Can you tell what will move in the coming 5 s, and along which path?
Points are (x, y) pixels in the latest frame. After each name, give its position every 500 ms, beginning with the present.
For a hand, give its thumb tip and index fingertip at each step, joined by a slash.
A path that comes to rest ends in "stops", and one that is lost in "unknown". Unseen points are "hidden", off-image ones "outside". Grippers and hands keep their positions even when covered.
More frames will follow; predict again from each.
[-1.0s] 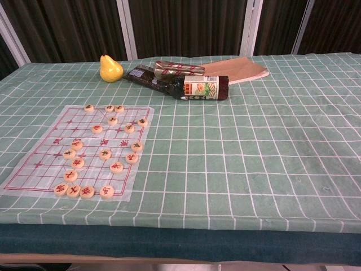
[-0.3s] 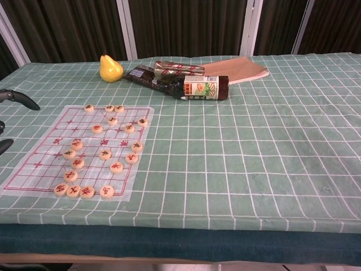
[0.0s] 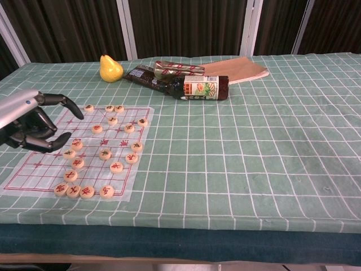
round xiangqi piece with red character: (116, 167) (116, 167) (116, 167) (116, 167) (115, 169) (113, 158) (116, 137) (116, 139) (117, 143) stops
left robot hand: (71, 134)/(82, 118) (99, 147)/(107, 133) (111, 166)/(120, 150) (111, 172)/(118, 156) (112, 176)/(117, 163) (111, 164)/(116, 152) (115, 143)/(118, 131) (115, 145)/(118, 133) (116, 149)/(119, 138) (119, 145)/(124, 132) (51, 113)/(65, 70)

